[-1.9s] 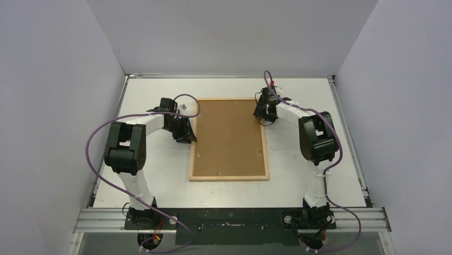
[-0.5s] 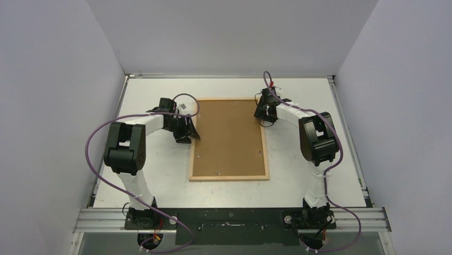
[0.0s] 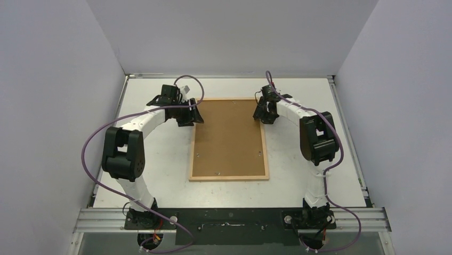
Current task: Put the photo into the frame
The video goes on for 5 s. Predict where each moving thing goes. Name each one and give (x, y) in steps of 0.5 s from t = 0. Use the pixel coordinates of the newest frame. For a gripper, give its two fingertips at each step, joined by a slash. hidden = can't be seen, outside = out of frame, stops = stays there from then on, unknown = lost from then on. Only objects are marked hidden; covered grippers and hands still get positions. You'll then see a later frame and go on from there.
robot's left gripper: (195, 124)/(203, 122) (225, 130)/(232, 129) (237, 136)/(242, 135) (240, 135)/(244, 135) (240, 136)/(244, 135) (240, 136)/(244, 135) (240, 136)/(244, 135) (241, 131)/(248, 130) (233, 149)/(237, 149) (230, 155)/(234, 155) (230, 155)/(234, 155)
robot's right gripper: (255, 119)/(263, 122) (255, 124)/(261, 126) (253, 128)/(262, 133) (254, 120)/(264, 124) (252, 121)/(261, 125) (254, 122)/(259, 124) (254, 122)/(259, 124) (259, 113)/(270, 119) (255, 155)/(269, 157) (250, 160)/(263, 162) (249, 157)/(261, 159)

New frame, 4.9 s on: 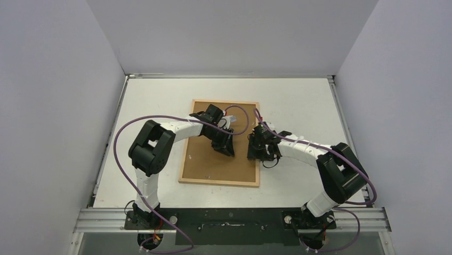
robot's left gripper: (230, 155)/(234, 155) (230, 155)/(234, 155) (230, 155)/(234, 155) (230, 155)/(234, 155) (230, 156)/(233, 156) (227, 151)/(234, 151) (192, 142)/(206, 140) (181, 151)/(197, 148) (186, 156)/(193, 154) (192, 161)/(198, 159) (192, 162)/(198, 160)
robot's right gripper: (249, 157)/(261, 159) (252, 157)/(258, 158) (252, 157)/(258, 158) (253, 158)/(258, 158) (253, 159)/(258, 160) (255, 158)/(265, 159) (252, 150)/(265, 152) (246, 148)/(259, 151) (244, 137)/(256, 138) (251, 137)/(268, 140) (257, 144)/(270, 148)

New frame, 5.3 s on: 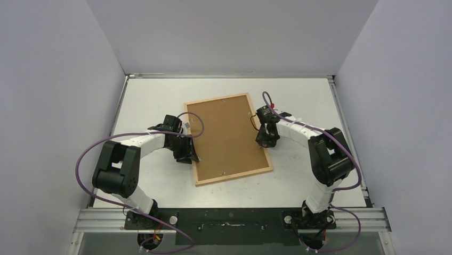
robot's right gripper: (261, 144)/(267, 146) (258, 144)/(266, 146) (260, 147)/(267, 148) (261, 147)/(267, 148) (253, 137)/(265, 139) (227, 158)/(239, 154) (224, 164)/(236, 157) (222, 170)/(234, 160) (222, 173)/(233, 163) stops

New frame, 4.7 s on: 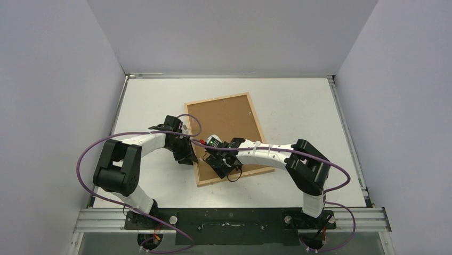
robot's left gripper: (193, 163)/(198, 161) (194, 164)/(198, 162) (194, 163)/(198, 161) (194, 163)/(198, 161) (193, 163)/(198, 161) (194, 163)/(198, 161) (194, 163)/(199, 161) (193, 162)/(198, 159) (192, 150)/(198, 146) (195, 150)/(198, 147) (195, 150)/(199, 147)
robot's right gripper: (223, 173)/(233, 165) (222, 170)/(233, 162) (223, 171)/(233, 163) (223, 172)/(231, 164) (224, 173)/(232, 166) (227, 172)/(233, 166) (229, 171)/(239, 164) (222, 164)/(231, 159) (208, 155)/(216, 153) (202, 157)/(206, 156) (201, 158)/(204, 158)

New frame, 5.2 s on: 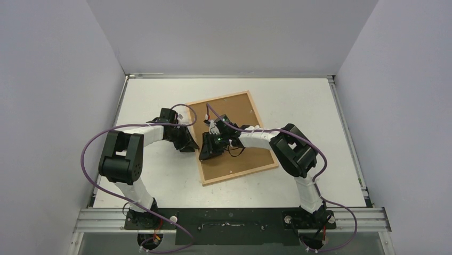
robot's left gripper: (195, 150)/(199, 147) (196, 150)/(199, 147) (194, 143)/(201, 137) (187, 127)/(194, 120) (184, 118)/(191, 113) (184, 115)/(188, 113) stops
robot's right gripper: (199, 159)/(203, 159) (198, 159)/(202, 158) (202, 155)/(207, 155) (207, 135)/(214, 135) (200, 119)/(208, 121) (195, 117)/(199, 118) (192, 117)/(195, 118) (189, 118)/(191, 119) stops

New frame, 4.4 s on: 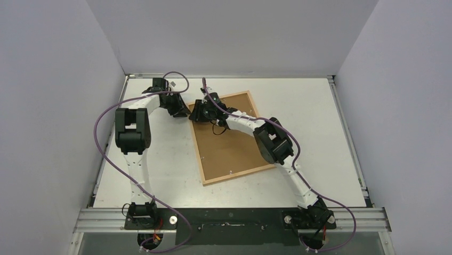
wooden picture frame with brown backing: (229, 136) (229, 136) (230, 137) (230, 137) (230, 137) (229, 137) (229, 139) (233, 139) (244, 141) (251, 143) (252, 144)
robot's left gripper: (187, 115)/(191, 113) (188, 115)/(191, 113) (187, 115)/(191, 112) (182, 101)/(190, 97) (188, 100)/(195, 97) (189, 104)/(194, 101) (189, 108)/(192, 105) (185, 114)/(188, 111) (191, 137)/(195, 135) (198, 163)/(204, 160) (196, 147)/(206, 143)
robot's right gripper: (189, 119)/(193, 119) (188, 121)/(192, 121) (188, 120)/(194, 120) (212, 102)/(224, 104) (253, 138)/(271, 143) (268, 163)/(283, 177) (265, 155)/(278, 170) (268, 147)/(282, 160) (285, 122)/(297, 134) (289, 111)/(299, 123) (289, 94)/(299, 108)

